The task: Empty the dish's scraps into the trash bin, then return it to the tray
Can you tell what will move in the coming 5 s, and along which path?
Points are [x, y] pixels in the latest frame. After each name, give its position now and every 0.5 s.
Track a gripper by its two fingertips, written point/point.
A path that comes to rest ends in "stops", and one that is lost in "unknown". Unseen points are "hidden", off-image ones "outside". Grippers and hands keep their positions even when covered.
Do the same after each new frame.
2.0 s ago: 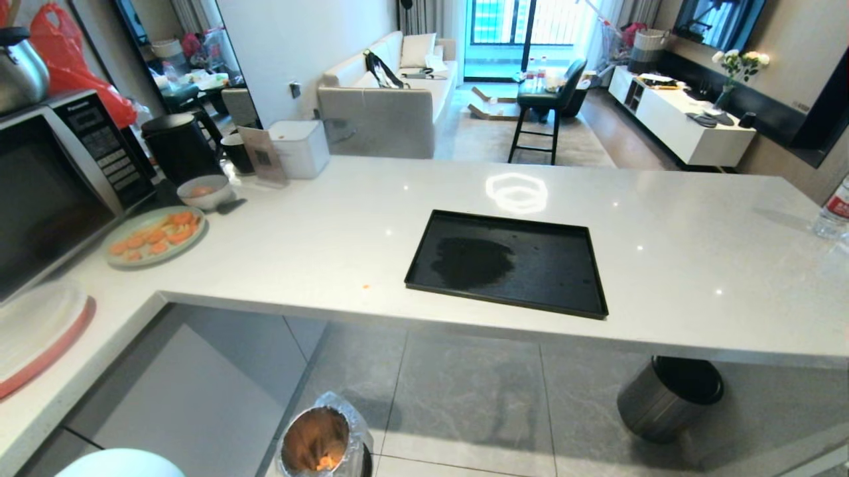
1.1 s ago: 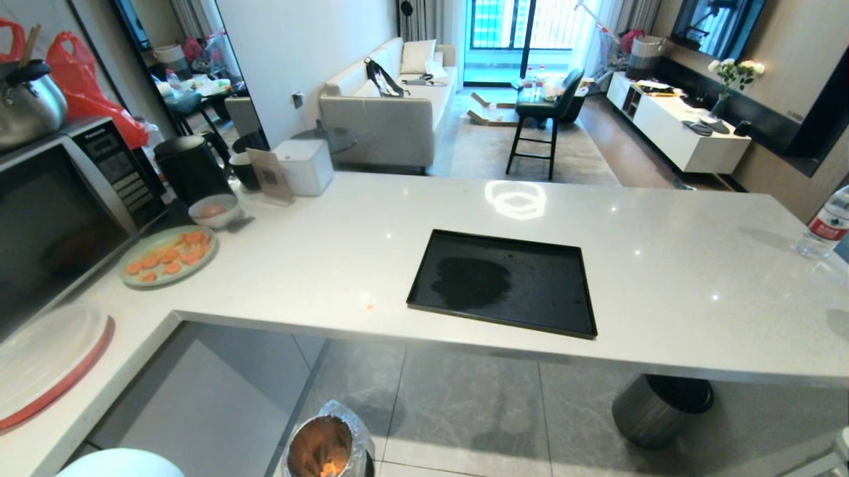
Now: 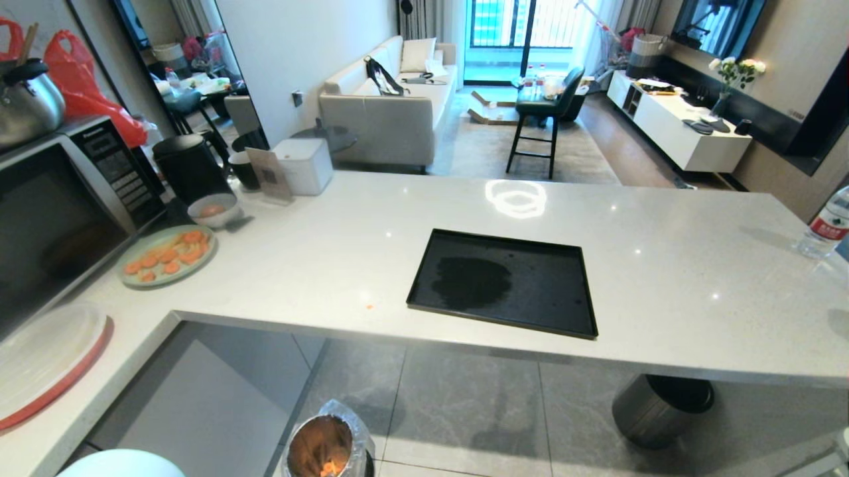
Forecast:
light blue bowl: [119, 466] [119, 466] [119, 466] [119, 466] [119, 466] [119, 466] [122, 467] [131, 457] [206, 381] [377, 288] [426, 296]
robot's left gripper: outside outside outside outside outside outside outside outside [177, 322]/[179, 323] [362, 245]/[364, 247] [454, 254]/[455, 255]

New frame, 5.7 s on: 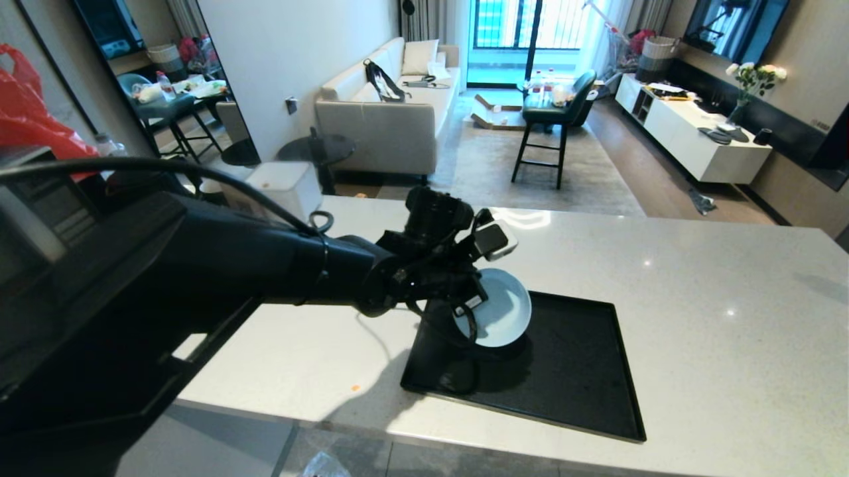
light blue bowl: [491, 307] [476, 325] [483, 335] [494, 344] [505, 352] [503, 354] [502, 354] [497, 350] [484, 343] [471, 348] [468, 348]
robot's left gripper: [479, 275]/[479, 276] [466, 291]/[467, 292] [465, 307]/[466, 308] [481, 317]/[481, 319] [494, 316]/[495, 318] [491, 321]/[492, 322] [492, 319]/[493, 321] [487, 315]/[487, 316] [480, 308]/[480, 310] [469, 315]/[469, 316] [468, 316]/[468, 317]

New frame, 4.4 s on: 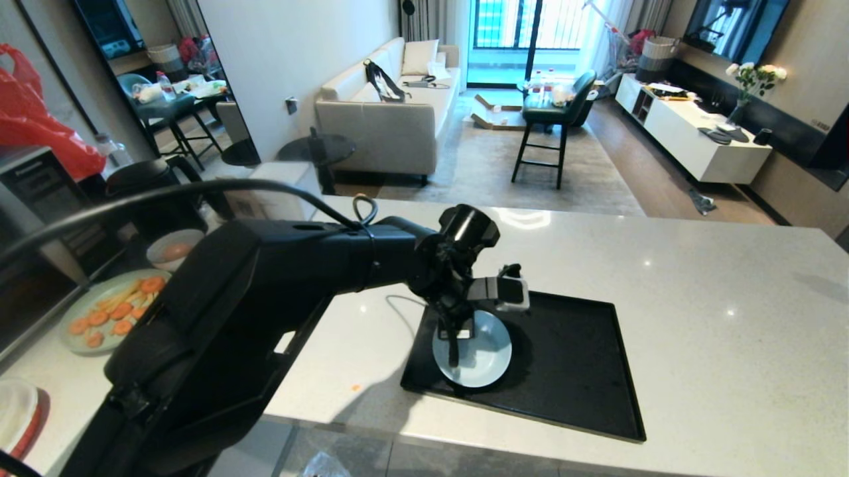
robot's left gripper: [469, 315]/[469, 316] [467, 315]/[467, 316] [470, 319]/[470, 320] [471, 316]/[470, 327] [482, 301]/[483, 342] [482, 272]/[496, 324] [477, 243]/[489, 265] [457, 202]/[458, 203] [342, 229]/[343, 230] [139, 344]/[141, 346] [56, 468]/[59, 469]

